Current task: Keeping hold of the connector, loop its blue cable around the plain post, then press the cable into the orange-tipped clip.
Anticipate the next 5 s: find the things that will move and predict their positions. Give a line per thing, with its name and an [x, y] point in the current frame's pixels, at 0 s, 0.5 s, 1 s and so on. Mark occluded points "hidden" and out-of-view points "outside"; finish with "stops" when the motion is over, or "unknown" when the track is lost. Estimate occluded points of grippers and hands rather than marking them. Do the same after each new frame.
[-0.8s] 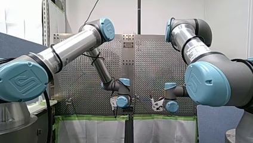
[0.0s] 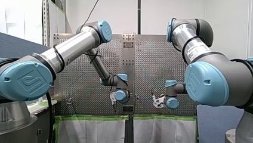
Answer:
small cable connector: [153, 94] [154, 92] [155, 90] [156, 89] stops
robot's left gripper: [128, 94] [127, 96] [126, 95] [126, 95] [124, 97] [129, 95] [135, 99] [135, 99] [135, 98] [133, 90] [130, 81]
robot's right gripper: [164, 98] [165, 96] stops

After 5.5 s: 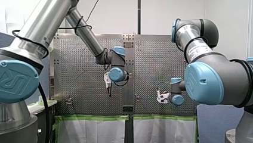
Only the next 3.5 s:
robot's left gripper: [126, 76] [122, 73] [117, 71] stops

